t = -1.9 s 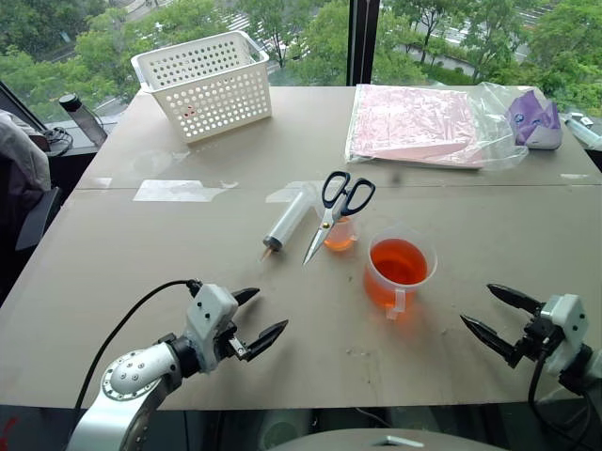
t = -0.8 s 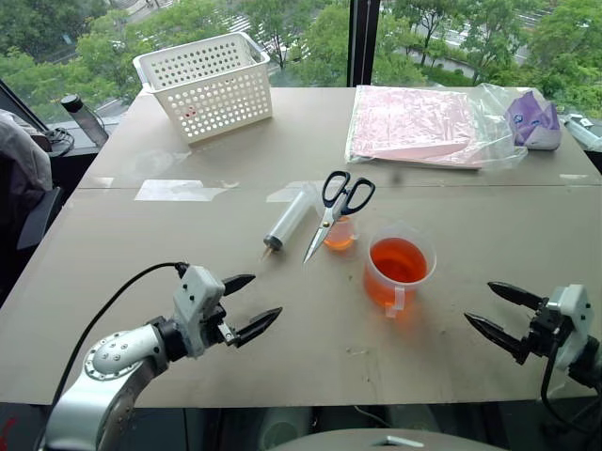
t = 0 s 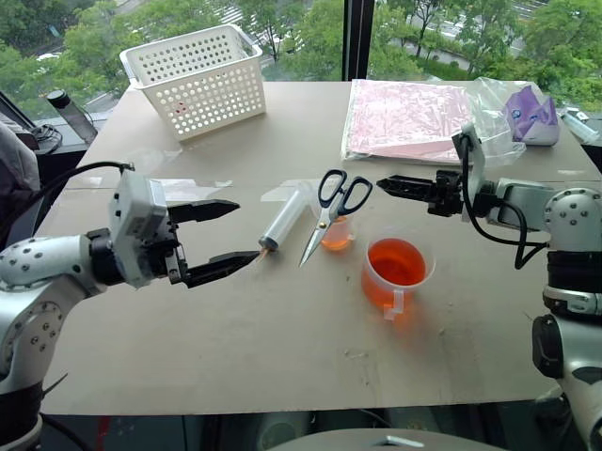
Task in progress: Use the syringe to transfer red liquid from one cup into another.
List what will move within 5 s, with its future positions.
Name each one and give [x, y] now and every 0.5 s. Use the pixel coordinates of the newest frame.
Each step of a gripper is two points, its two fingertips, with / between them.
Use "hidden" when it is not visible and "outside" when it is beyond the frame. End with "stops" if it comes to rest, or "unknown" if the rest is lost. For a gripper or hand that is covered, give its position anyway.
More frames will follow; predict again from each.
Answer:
scissors with dark blue handles: [338, 207] [332, 205] [334, 202] [336, 200] [398, 143] [494, 177] [517, 211] [518, 222] stops
left gripper: [240, 206]/[261, 253] [250, 200]/[272, 247] [251, 201]/[273, 247] [251, 201]/[275, 246] [281, 176]/[303, 225] [320, 160]/[343, 207] [309, 155]/[335, 195] [276, 133]/[308, 159] [280, 177]/[303, 193] [280, 194]/[300, 210] [280, 200]/[305, 215]
right gripper: [386, 179]/[376, 183] [352, 176]/[344, 181] [360, 173]/[354, 179] [369, 171]/[364, 176] [436, 123]/[433, 130] [534, 173]/[532, 180] [559, 189]/[555, 194] [498, 133]/[476, 165] [449, 141]/[434, 184] [436, 144]/[422, 188] [430, 146]/[415, 188]

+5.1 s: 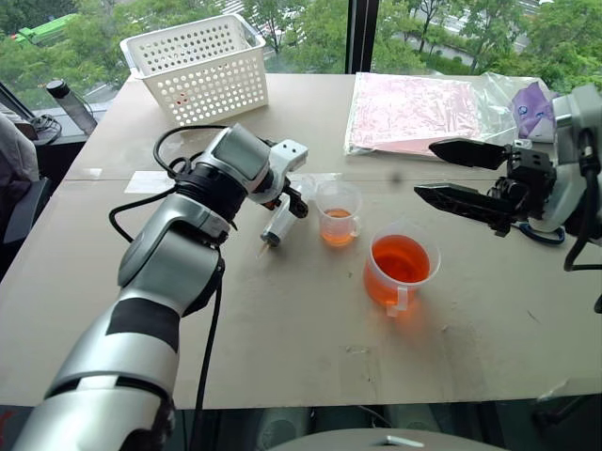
clear plastic syringe: [287, 216] [278, 216] [270, 216] [234, 225] [237, 263] [237, 263] [236, 263] [234, 263] [238, 251] [260, 189] [288, 146]
left gripper: [280, 201]/[306, 215] [272, 204]/[295, 217] [264, 206]/[284, 220] [230, 215]/[250, 229] [235, 246]/[259, 261] [244, 241]/[278, 261] [242, 244]/[267, 258] [240, 245]/[261, 257] [246, 232]/[264, 244] [274, 168]/[284, 176] [302, 123]/[311, 132]
right gripper: [429, 147]/[414, 188] [429, 150]/[415, 197] [430, 153]/[415, 205] [429, 158]/[416, 212] [418, 157]/[407, 210] [417, 157]/[406, 210] [414, 162]/[403, 215] [414, 167]/[402, 221] [412, 177]/[406, 234] [413, 173]/[407, 227] [422, 155]/[411, 207]

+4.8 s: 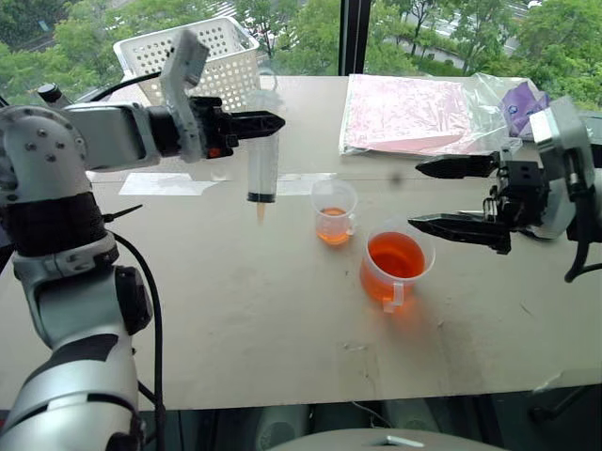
clear plastic syringe: [263, 140] [326, 155] [388, 171] [415, 163] [415, 148] [421, 136] [424, 153] [431, 174] [432, 190] [432, 205] [435, 201]
left gripper: [279, 117]/[285, 123] [337, 132]/[349, 147] [394, 147]/[413, 170] [419, 139]/[444, 165] [418, 123]/[444, 152] [421, 111]/[445, 141] [423, 129]/[446, 159] [435, 149]/[459, 178] [437, 168]/[459, 196] [436, 186]/[455, 214] [439, 183]/[460, 211]
right gripper: [415, 167]/[407, 221] [432, 137]/[416, 187] [449, 108]/[425, 153] [457, 97]/[430, 139] [458, 95]/[432, 136] [458, 93]/[433, 135] [452, 115]/[428, 155] [475, 111]/[456, 154] [469, 130]/[456, 158] [455, 156]/[446, 165] [458, 148]/[449, 158]

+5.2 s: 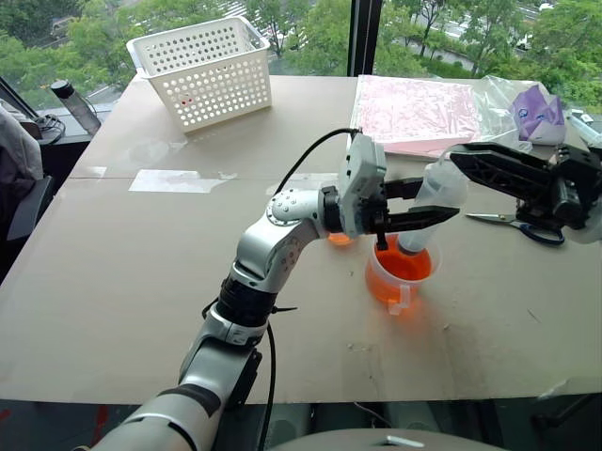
clear plastic syringe: [435, 200] [435, 200] [436, 199] [439, 175] [426, 106] [395, 121] [363, 136] [361, 140] [359, 146] [358, 152] [354, 121]
left gripper: [439, 182]/[460, 210] [437, 186]/[458, 213] [437, 187]/[458, 214] [440, 160]/[462, 189] [426, 92]/[454, 119] [394, 107]/[419, 130] [361, 122]/[384, 141] [360, 125]/[382, 144] [358, 130]/[381, 148] [358, 131]/[380, 149] [353, 98]/[378, 116]
right gripper: [459, 146]/[450, 156] [461, 141]/[451, 151] [468, 135]/[459, 146] [498, 104]/[493, 118] [516, 76]/[512, 85] [456, 72]/[445, 85] [396, 69]/[377, 85] [385, 80]/[370, 93] [378, 89]/[369, 97] [376, 110]/[362, 124] [398, 81]/[377, 97]

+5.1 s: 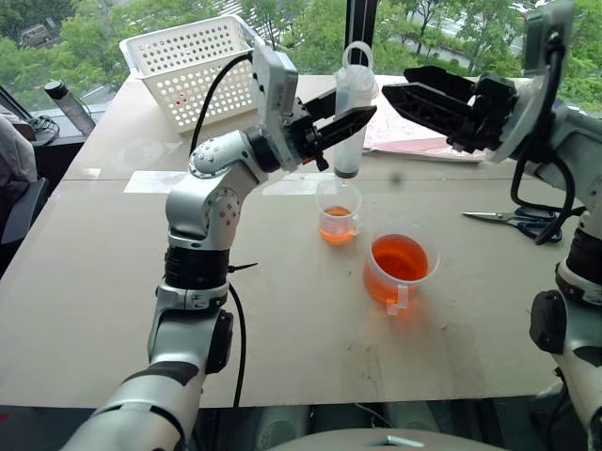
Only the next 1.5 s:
clear plastic syringe: [354, 113] [267, 138] [256, 218] [264, 216]
left gripper: [352, 89]/[377, 108] [267, 112]/[290, 128] [258, 189]/[279, 200] [256, 200]/[283, 226]
right gripper: [404, 72]/[381, 88] [480, 167]/[456, 191] [489, 199]/[463, 223] [480, 240]/[456, 271]

